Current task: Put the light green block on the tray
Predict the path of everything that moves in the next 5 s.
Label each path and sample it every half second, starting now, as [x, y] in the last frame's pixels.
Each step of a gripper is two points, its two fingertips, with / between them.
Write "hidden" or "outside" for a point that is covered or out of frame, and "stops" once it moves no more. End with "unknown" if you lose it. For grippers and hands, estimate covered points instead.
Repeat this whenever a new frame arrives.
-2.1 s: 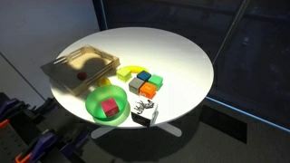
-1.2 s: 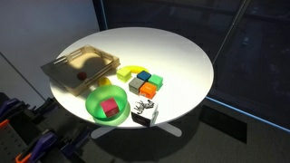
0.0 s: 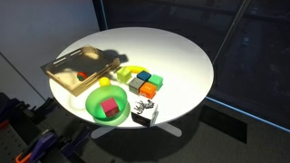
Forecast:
gripper: outside [101, 10]/[84, 6] [111, 24]/[96, 18] [115, 33]/[101, 28] [126, 41]/[111, 36] [128, 44]/[114, 39] [127, 45]/[114, 39] [129, 52]/[116, 46] [130, 61]/[116, 56] [131, 66]/[118, 61] [132, 69]/[119, 64]

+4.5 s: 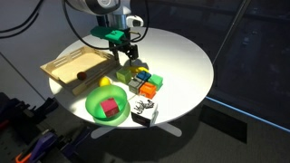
light green block: [124, 74] [124, 74] [124, 74] [124, 74] [125, 74] [123, 72] [115, 66] [107, 60] [100, 55] [98, 56] [95, 56]
gripper: [131, 66]/[118, 61] [132, 69]/[119, 64] [133, 71]/[120, 66] [132, 74]/[120, 69] [130, 75]/[123, 72] [130, 72]/[123, 69] [126, 64]/[118, 61] [114, 56]/[106, 54] [105, 55]/[96, 53] [101, 55]/[92, 53] [101, 55]/[92, 53]

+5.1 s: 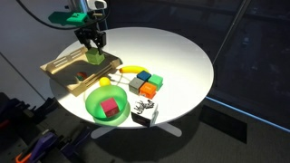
light green block: [95, 56] [93, 56] [90, 56] [88, 56] [88, 61] stops
gripper: [101, 55]/[92, 53] [99, 53]/[90, 51] [96, 51]/[87, 50] [93, 55]/[84, 54] [92, 60]/[85, 58] [94, 60]/[83, 58] [91, 56]/[78, 54] [90, 49]/[76, 48] [90, 41]/[77, 39] [87, 33]/[73, 32] [79, 25]/[64, 22]

